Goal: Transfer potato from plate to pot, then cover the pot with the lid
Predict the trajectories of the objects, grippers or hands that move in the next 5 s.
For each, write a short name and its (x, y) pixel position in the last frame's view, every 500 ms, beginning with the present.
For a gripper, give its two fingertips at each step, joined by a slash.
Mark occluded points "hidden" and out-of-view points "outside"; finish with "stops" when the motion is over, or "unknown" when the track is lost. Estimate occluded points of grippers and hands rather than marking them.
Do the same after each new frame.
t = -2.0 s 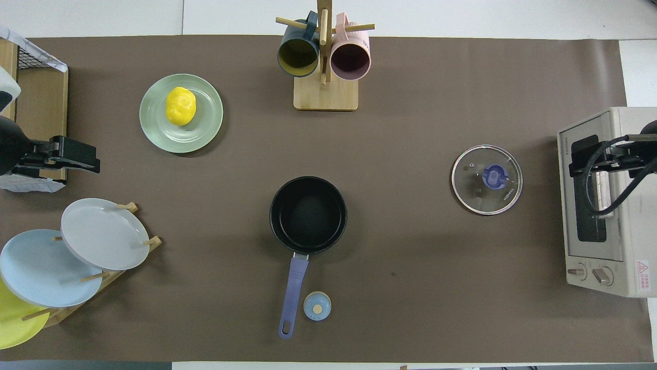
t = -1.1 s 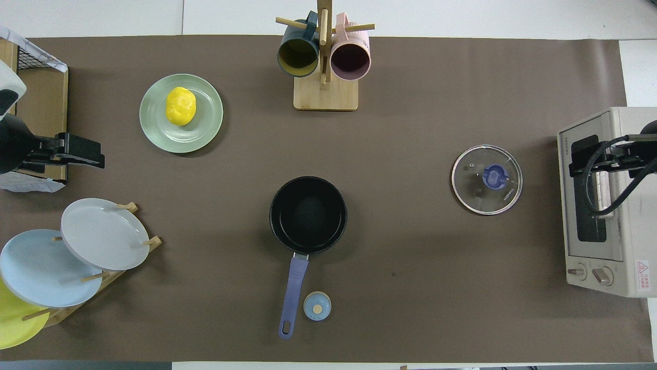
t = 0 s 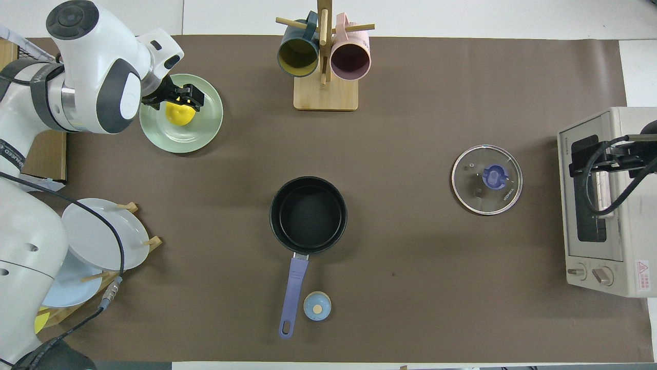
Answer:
yellow potato: (181, 106) (181, 106) (181, 106) (181, 106) (180, 105) (177, 106) (169, 124) (269, 194) (305, 213) (312, 223) (312, 226)
robot's left gripper: (195, 105)/(158, 104) (195, 100)/(158, 98) (197, 102)/(161, 99) (199, 104)/(163, 102) (198, 106)/(165, 104) (192, 102)/(168, 100) (185, 117)/(154, 122) (288, 186)/(257, 192) (323, 208)/(297, 213) (325, 215)/(299, 220) (326, 220)/(302, 224)

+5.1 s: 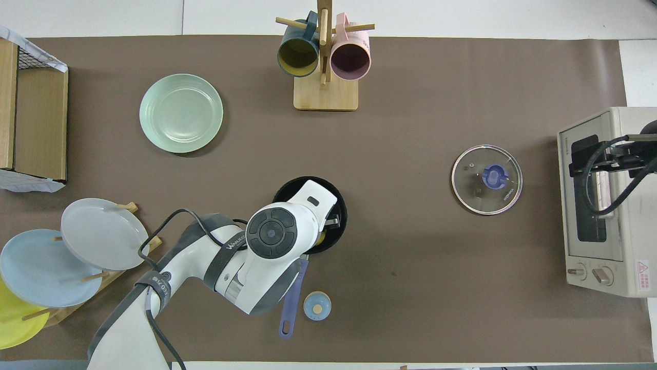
robot's left gripper: (326, 220)/(302, 224) (330, 218)/(297, 224) (326, 217)/(288, 222) (262, 190)/(214, 195) (97, 161)/(43, 159) (71, 173)/(15, 171) (72, 170)/(13, 168) (85, 174)/(28, 172) (79, 167)/(21, 165) (81, 174)/(23, 172) (82, 175)/(25, 173)
robot's right gripper: (629, 171)/(574, 170) (629, 171)/(574, 170) (613, 170)/(558, 172) (616, 170)/(560, 172) (616, 170)/(560, 172) (623, 171)/(570, 175) (547, 141)/(504, 152) (510, 155)/(476, 170) (511, 165)/(477, 180) (508, 166)/(478, 178) (513, 170)/(483, 181)

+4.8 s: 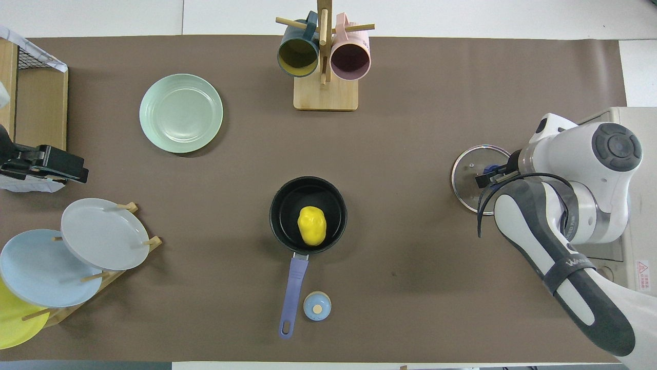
glass lid with blue knob: (487, 180) (489, 179) (489, 181) (428, 190) (368, 201) (313, 212) (300, 213) (302, 213) stops
robot's right gripper: (513, 169)/(483, 180) (512, 171)/(483, 181) (506, 174)/(482, 182) (482, 164)/(456, 173) (384, 197)/(353, 201) (328, 212)/(298, 215) (316, 212)/(287, 216) (318, 211)/(290, 215) (321, 211)/(293, 215) (322, 211)/(293, 216) (359, 194)/(315, 199)

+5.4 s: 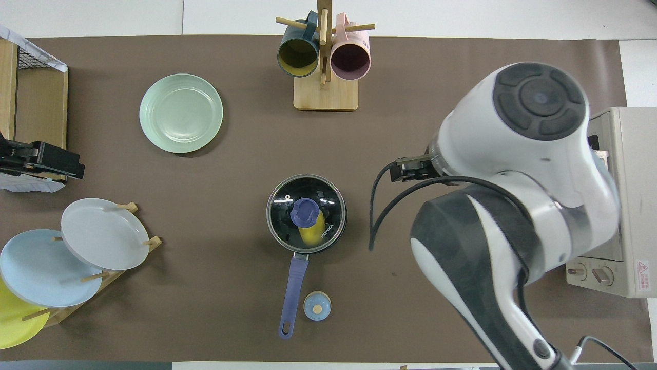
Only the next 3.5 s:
robot's right gripper: (453, 171)/(404, 176) (527, 165)/(477, 174) (579, 171)/(526, 175) (585, 172)/(532, 175) (590, 172)/(537, 175) (589, 172)/(536, 175) (596, 175)/(542, 177) (617, 173)/(561, 174)

